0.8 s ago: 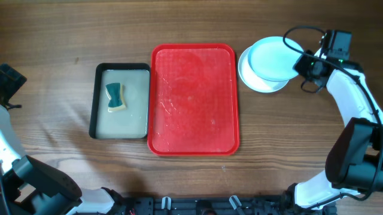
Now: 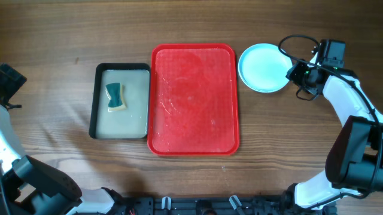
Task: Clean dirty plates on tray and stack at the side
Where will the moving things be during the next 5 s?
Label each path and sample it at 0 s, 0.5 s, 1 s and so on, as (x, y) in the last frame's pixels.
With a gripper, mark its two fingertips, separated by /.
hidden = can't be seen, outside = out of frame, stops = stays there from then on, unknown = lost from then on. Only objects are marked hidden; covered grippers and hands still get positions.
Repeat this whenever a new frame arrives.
robot's right gripper: (289, 72)/(299, 79) (271, 80)/(290, 87) (230, 88)/(255, 85) (229, 80)/(254, 76) (232, 68)/(259, 63) (257, 51)/(295, 40) (293, 83)/(340, 73) (273, 109)/(312, 99) (263, 115)/(296, 106) stops

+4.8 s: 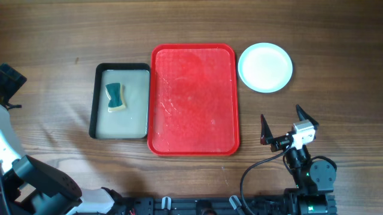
robot's left gripper: outside/(14, 74) outside/(14, 74) (21, 56)/(53, 39) (14, 60)/(62, 48) (71, 137)/(109, 130) (61, 113)/(105, 114) (79, 106)/(121, 114) (109, 112)/(139, 116) stops

